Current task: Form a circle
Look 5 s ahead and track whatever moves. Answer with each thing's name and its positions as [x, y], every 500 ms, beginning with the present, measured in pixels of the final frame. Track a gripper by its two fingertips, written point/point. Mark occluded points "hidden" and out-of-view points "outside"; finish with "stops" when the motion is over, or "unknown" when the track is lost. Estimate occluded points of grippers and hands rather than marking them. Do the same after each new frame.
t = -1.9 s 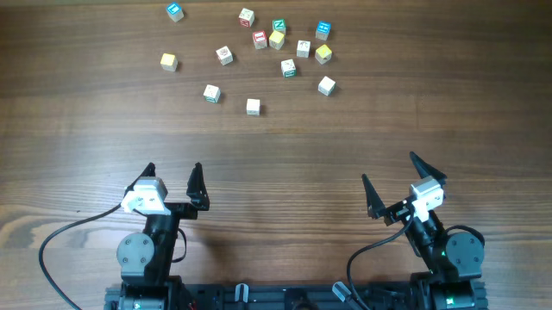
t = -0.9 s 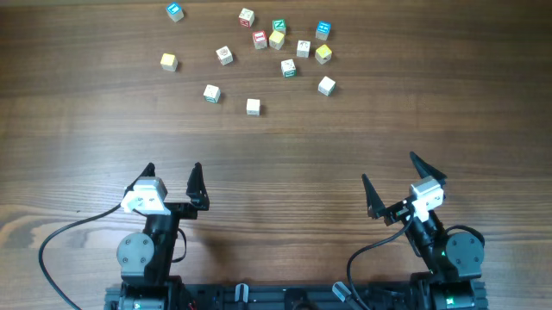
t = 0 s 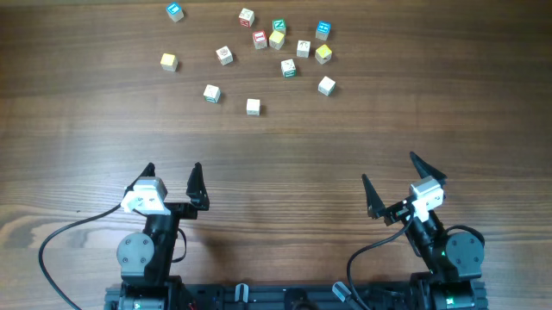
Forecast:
robot's left gripper: [153, 164]/[197, 164] [153, 164]/[197, 164] [153, 164]/[197, 164] [153, 164]/[197, 164] [153, 164]/[197, 164] [151, 162]/[195, 162] [114, 114]/[173, 118] [152, 59]/[200, 53] [207, 68]/[207, 68] [250, 93]/[253, 92] [245, 105]/[270, 104]

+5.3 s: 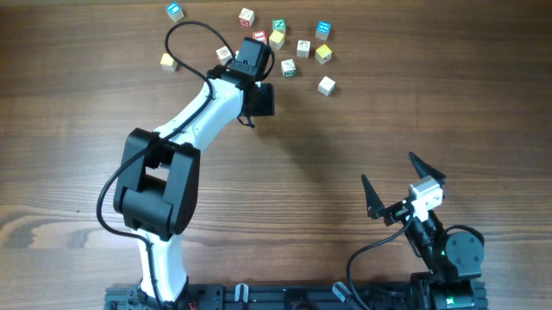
robot's left gripper: [247, 105]/[268, 105] [246, 109]/[262, 109] [247, 105]/[260, 105] [238, 99]/[247, 98] [234, 126]/[243, 125] [264, 147]/[272, 146] [250, 145]/[260, 145] [245, 150]/[257, 150] [237, 150]/[264, 150] [216, 18]/[229, 14] outside

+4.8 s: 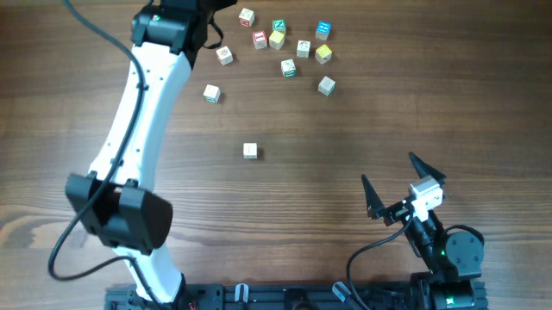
robot's left gripper: outside [243, 24]/[262, 19] [248, 40]/[269, 36] [257, 35]/[258, 35] [249, 37]/[264, 33] [251, 40]/[262, 37] [249, 48]/[259, 46] [244, 58]/[255, 56] [237, 36]/[261, 31] [243, 48]/[265, 43] [246, 44]/[264, 41]

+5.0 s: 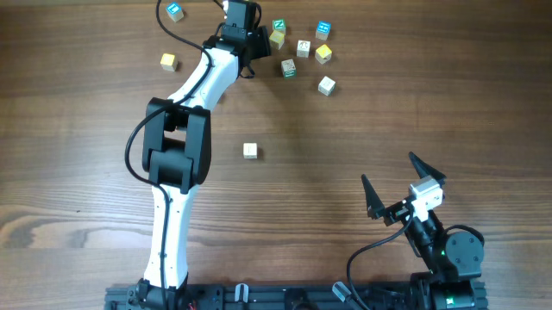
red letter block: hidden hidden hidden hidden hidden [256, 78] [266, 108] [267, 129] [262, 131] stops
robot's left gripper: [244, 44]/[266, 40] [248, 45]/[263, 43] [251, 47]/[259, 46] [245, 53]/[261, 51] [249, 52]/[257, 51] [247, 58]/[257, 56] [271, 115]/[278, 115] [261, 122]/[267, 120] [258, 125]/[264, 123] [250, 128]/[266, 120] [243, 127]/[263, 118]

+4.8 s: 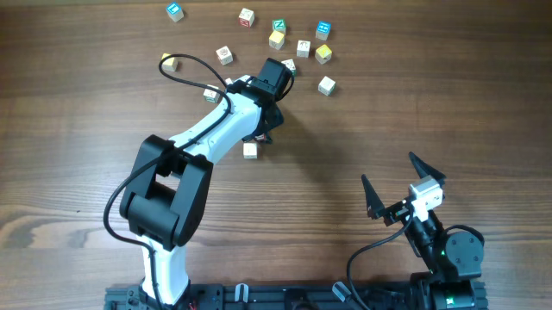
robot's left gripper: [248, 128]/[267, 119] [242, 130]/[244, 130] [232, 159]/[261, 154] [238, 157]/[263, 154] [236, 151]/[253, 151] [238, 153]/[252, 155] [241, 152]/[255, 155] [242, 148]/[257, 152] stops

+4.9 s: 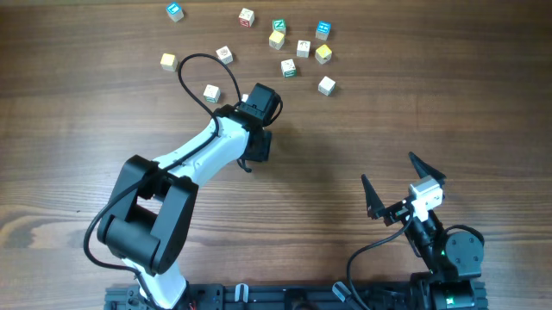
robot's left gripper: [241, 148]/[254, 150] [240, 146]/[254, 149] [234, 145]/[259, 150] [215, 40]/[232, 38] [204, 66]/[233, 59] [203, 86]/[229, 78] [195, 87]/[224, 82] [205, 94]/[225, 92] [207, 90]/[221, 89] [208, 79]/[232, 78] [204, 86]/[224, 85]

